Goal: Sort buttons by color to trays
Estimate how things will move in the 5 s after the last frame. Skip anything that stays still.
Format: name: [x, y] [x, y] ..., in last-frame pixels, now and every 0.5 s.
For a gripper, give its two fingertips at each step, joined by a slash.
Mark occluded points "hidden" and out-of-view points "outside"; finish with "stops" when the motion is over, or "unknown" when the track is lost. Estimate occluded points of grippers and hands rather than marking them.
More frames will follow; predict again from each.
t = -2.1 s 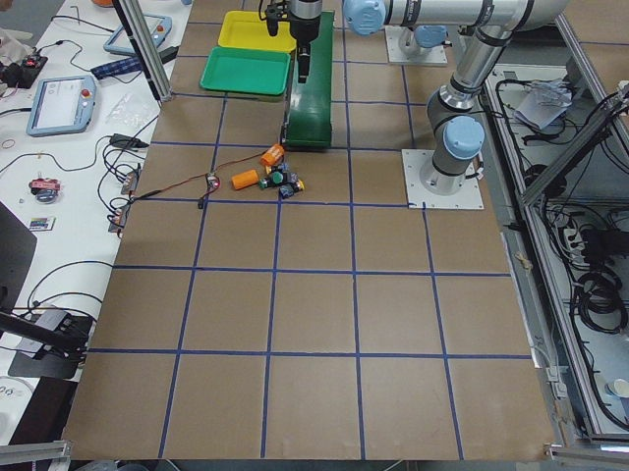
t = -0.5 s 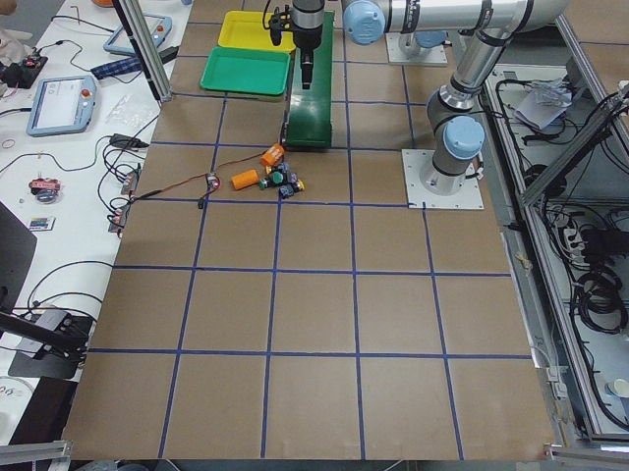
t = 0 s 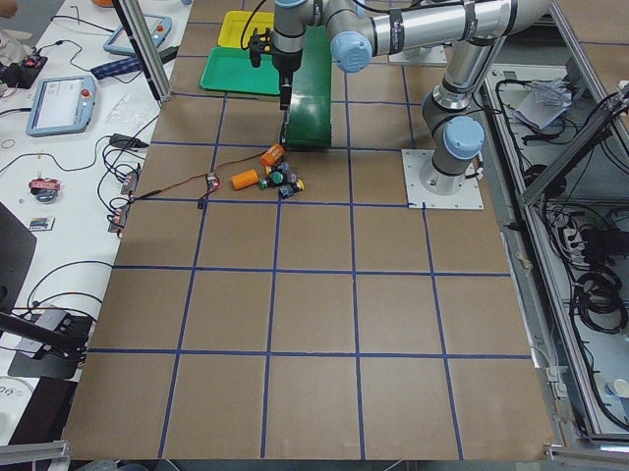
orange cylinder with white print: [272, 155] [272, 155] [272, 155] [272, 155] [272, 156] [271, 156] [270, 157] [268, 157] [266, 156] [280, 134] [292, 124]
robot's left gripper: [285, 109]/[284, 87] [282, 125]/[272, 104] [281, 139]/[265, 122] [276, 160]/[258, 146] [273, 164]/[256, 150] [279, 166]/[264, 152] [277, 166]/[268, 157] [272, 168]/[265, 160] [269, 170]/[262, 161] [286, 146]/[276, 138] [299, 129]/[287, 123]

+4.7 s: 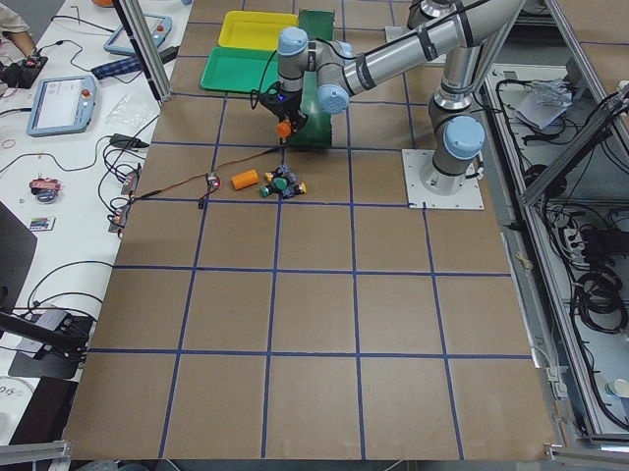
orange cylinder with white print: [286, 126] [294, 124] [302, 121] [305, 119] hidden hidden hidden hidden [307, 98] [308, 95] [310, 91]
robot's left gripper: [291, 137]/[281, 130] [302, 128]/[290, 124] [309, 128]/[296, 124] [305, 122]/[284, 111] [273, 140]/[258, 122] [241, 168]/[234, 149] [230, 182]/[230, 162] [228, 184]/[230, 164] [235, 189]/[231, 169] [250, 193]/[242, 174] [247, 185]/[242, 174]

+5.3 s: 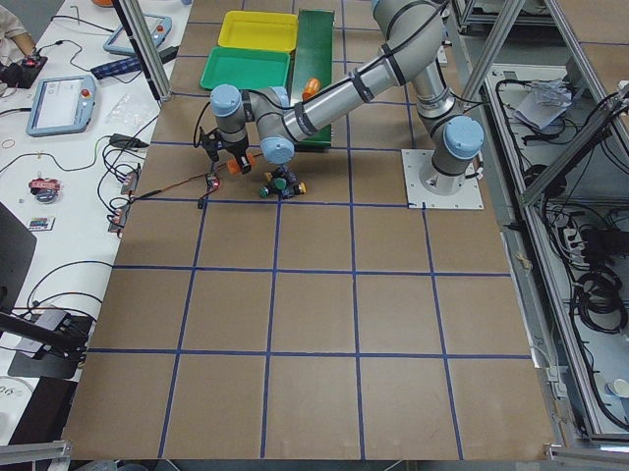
orange cylinder with white print: [311, 89] hidden hidden hidden hidden hidden hidden hidden [312, 61] [312, 57] [313, 54]
plain orange cylinder: [241, 163] [268, 131] [284, 117] [293, 114] [302, 111] hidden hidden hidden hidden hidden [309, 86]
robot's left gripper: [246, 170]/[240, 159] [271, 132]/[262, 125] [300, 115]/[289, 110] [313, 113]/[302, 110] [317, 119]/[296, 114] [308, 114]/[288, 106] [294, 135]/[278, 120] [284, 167]/[268, 149] [284, 178]/[264, 161] [286, 189]/[268, 172] [295, 187]/[278, 170]

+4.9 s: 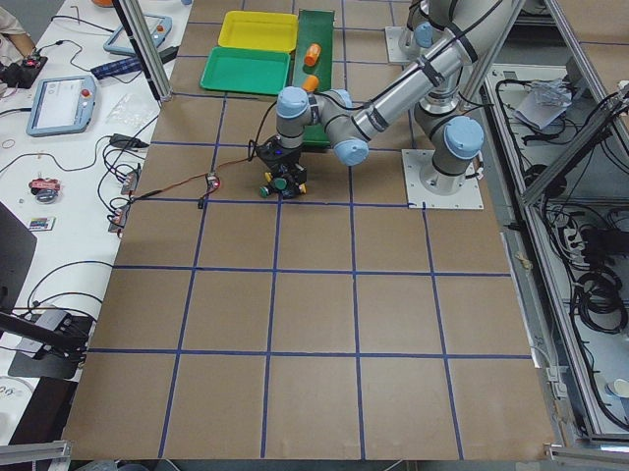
orange cylinder with white print: [313, 54] [313, 51] [313, 48] [313, 45] [313, 41] hidden hidden hidden hidden hidden [314, 22]
plain orange cylinder: [309, 86] [309, 82] [310, 78] [310, 75] [310, 72] hidden hidden hidden hidden hidden hidden
green push button: [284, 182] [285, 182] [286, 182] [285, 173] [284, 163] [286, 150] [291, 135] [296, 122] stops
robot's left gripper: [294, 188]/[277, 171] [299, 187]/[282, 171] [300, 188]/[286, 175] [294, 186]/[287, 179] [291, 174]/[284, 166] [296, 135]/[293, 127] [305, 124]/[304, 117] [310, 125]/[308, 114] [305, 119]/[303, 103] [301, 132]/[300, 114] [295, 145]/[296, 126]

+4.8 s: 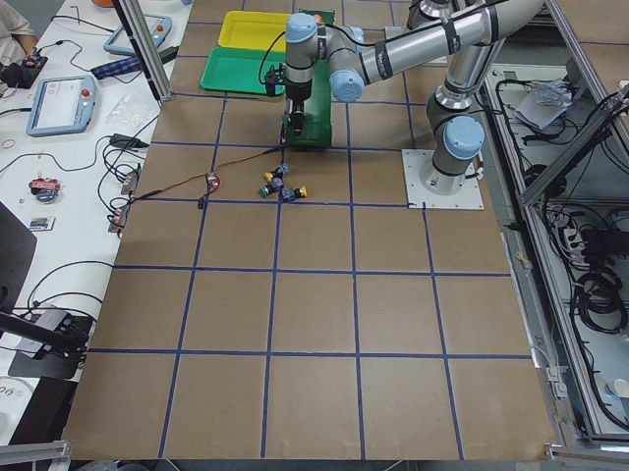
orange cylinder with white print: [314, 24] [314, 21] [314, 18] [314, 16] [314, 13] [314, 10] [314, 8] [319, 7] [326, 7] [332, 7] [333, 7]
plain orange cylinder: hidden [312, 49] [312, 46] [312, 43] [313, 40] [313, 37] [313, 33] [313, 30] [313, 28] [313, 25] [313, 22]
green push button: [293, 119] hidden hidden hidden [296, 103] hidden hidden hidden hidden hidden hidden
yellow push button: [294, 193] [294, 193] [294, 193] [294, 194] [295, 190] [298, 160] [300, 130] [303, 120] [306, 120] [309, 120] [310, 116]
robot's left gripper: [297, 136]/[297, 118] [292, 168]/[293, 146] [285, 192]/[288, 170] [287, 205]/[290, 183] [294, 205]/[293, 192] [295, 182]/[295, 173] [299, 139]/[298, 130] [300, 123]/[298, 114] [307, 127]/[305, 119] [297, 123]/[293, 104] [275, 139]/[271, 118]
robot's right gripper: outside outside outside outside outside outside [299, 1]/outside [291, 10]/outside [288, 20]/[291, 7] [289, 25]/[292, 12] [290, 30]/[294, 18]

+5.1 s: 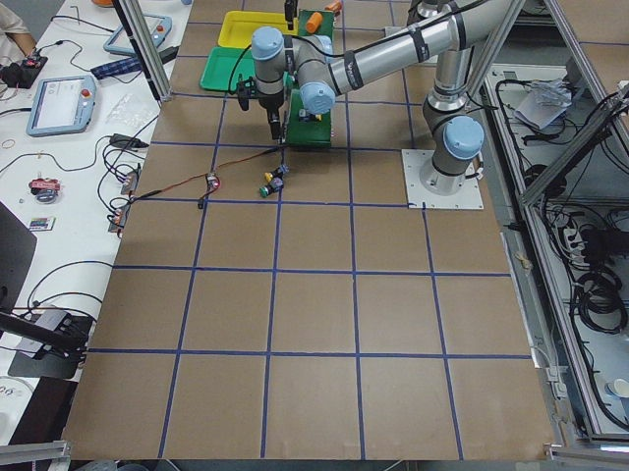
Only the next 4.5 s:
plain orange cylinder: [313, 22] [313, 19] [313, 16] [314, 13] [314, 10] [314, 7] [315, 3] [321, 4] stops
green push button: hidden hidden [299, 69] [299, 67] [298, 63] [287, 52] [274, 43] [264, 58] [258, 69] [258, 69]
yellow push button: [310, 116] hidden hidden hidden [311, 98] hidden hidden hidden hidden hidden
yellow push button: [276, 174] [276, 174] [276, 174] [276, 173] [276, 170] [278, 154] [282, 131] [297, 118] [308, 110] [308, 112]
robot's left gripper: [273, 142]/[269, 121] [269, 162]/[264, 140] [278, 176]/[272, 155] [286, 182]/[279, 161] [282, 177]/[279, 169] [277, 172]/[275, 163] [288, 141]/[285, 132] [306, 115]/[305, 106] [315, 119]/[314, 110] [315, 122]/[314, 110]
robot's right gripper: [290, 31]/[294, 19] [294, 40]/[297, 29] [297, 61]/[300, 48] [298, 69]/[301, 54] [299, 70]/[302, 58] [297, 65]/[298, 59] [275, 50]/[277, 44] [259, 59]/[262, 53] [257, 69]/[262, 59] [259, 57]/[266, 44]

